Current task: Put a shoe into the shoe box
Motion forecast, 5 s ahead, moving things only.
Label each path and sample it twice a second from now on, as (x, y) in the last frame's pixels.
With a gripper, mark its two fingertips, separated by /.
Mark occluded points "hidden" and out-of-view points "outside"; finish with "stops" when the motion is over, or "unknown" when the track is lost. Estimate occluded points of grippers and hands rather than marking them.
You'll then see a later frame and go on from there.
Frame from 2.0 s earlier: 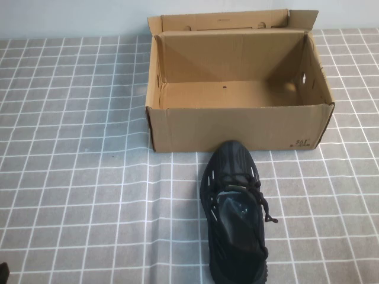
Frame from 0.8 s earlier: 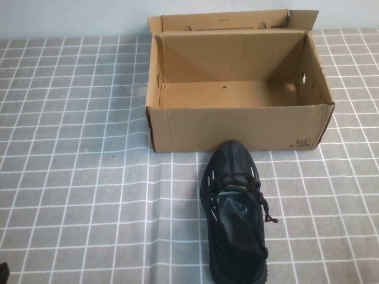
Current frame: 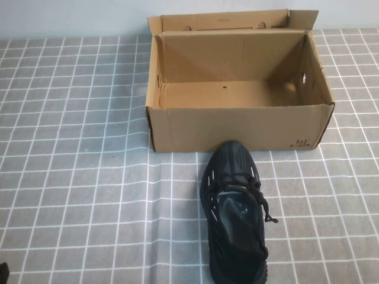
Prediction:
black sneaker: (235, 214) (235, 214) (235, 214) (235, 214) (235, 214) (235, 214) (235, 214) (235, 214) (242, 215) (251, 167) (253, 168)
robot's right gripper: outside (378, 205)/(378, 205) (283, 183)/(283, 183) (232, 203)/(243, 178) (242, 196)/(247, 170) (236, 196)/(241, 171) (234, 195)/(239, 170) (234, 196)/(237, 181) (241, 189)/(241, 187) (251, 111)/(252, 109) (251, 108)/(252, 107)

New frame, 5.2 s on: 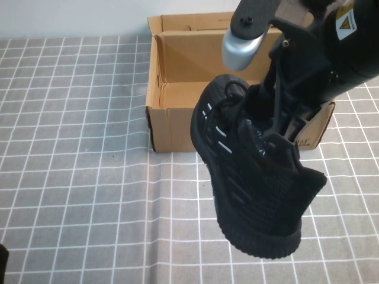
black sneaker: (253, 169) (247, 156) (230, 134) (216, 105) (221, 85) (221, 79) (227, 72) (239, 62) (244, 57) (244, 55) (242, 52)
robot's left gripper: (0, 252)/(0, 252) outside (27, 185)/(27, 185) (112, 91)/(112, 91) (193, 72)/(210, 88) (203, 68)/(240, 100) (183, 65)/(219, 95) (193, 71)/(224, 104) (197, 79)/(215, 100) (195, 82)/(212, 103) (197, 88)/(204, 96)
robot's right gripper: (252, 108)/(253, 107) (249, 93)/(249, 92) (239, 79)/(240, 77) (220, 54)/(220, 53) (239, 36)/(240, 35) (234, 34)/(235, 34) (233, 34)/(234, 34) (233, 36)/(234, 36) (227, 40)/(228, 39) (223, 46)/(224, 45) (212, 49)/(213, 48)

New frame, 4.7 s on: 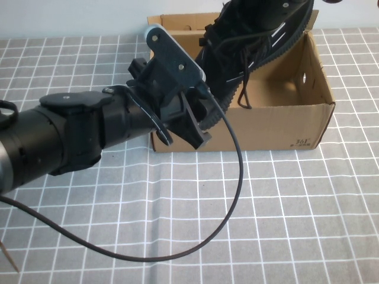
black sneaker: (244, 54) (241, 50) (239, 56) (237, 61) (240, 46) (242, 27) (237, 22) (234, 46) (237, 57) (236, 66) (235, 74)
robot's left gripper: (195, 83)/(210, 101) (196, 89)/(201, 95) (195, 84)/(197, 86) (187, 86)/(187, 87) (188, 32)/(188, 33) (201, 47)/(201, 48) (196, 22)/(197, 23) (198, 49)/(199, 50) (203, 49)/(203, 50) (205, 58)/(206, 58) (205, 65)/(206, 66)
robot's right gripper: (222, 46)/(222, 46) (212, 48)/(213, 47) (215, 46)/(217, 44) (220, 37)/(236, 27) outside outside (373, 25)/(373, 25) outside outside outside outside

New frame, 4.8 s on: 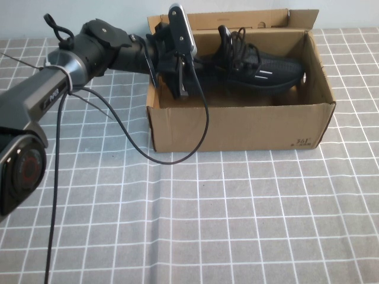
black sneaker: (236, 72) (234, 77) (233, 82) (231, 88) stops
robot's left gripper: (205, 64)/(205, 65) (206, 64)/(206, 66) (199, 50)/(209, 66) (171, 0)/(177, 3) outside outside outside (24, 236)/(24, 236) (33, 250)/(33, 250) stops

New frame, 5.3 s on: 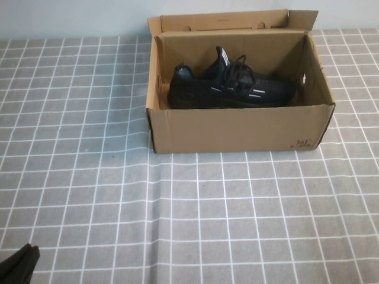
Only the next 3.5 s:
robot's left gripper: (33, 250)/(33, 250) (33, 250)/(33, 250) (33, 250)/(33, 250) (33, 250)/(33, 250) outside (12, 270)/(12, 270) stops

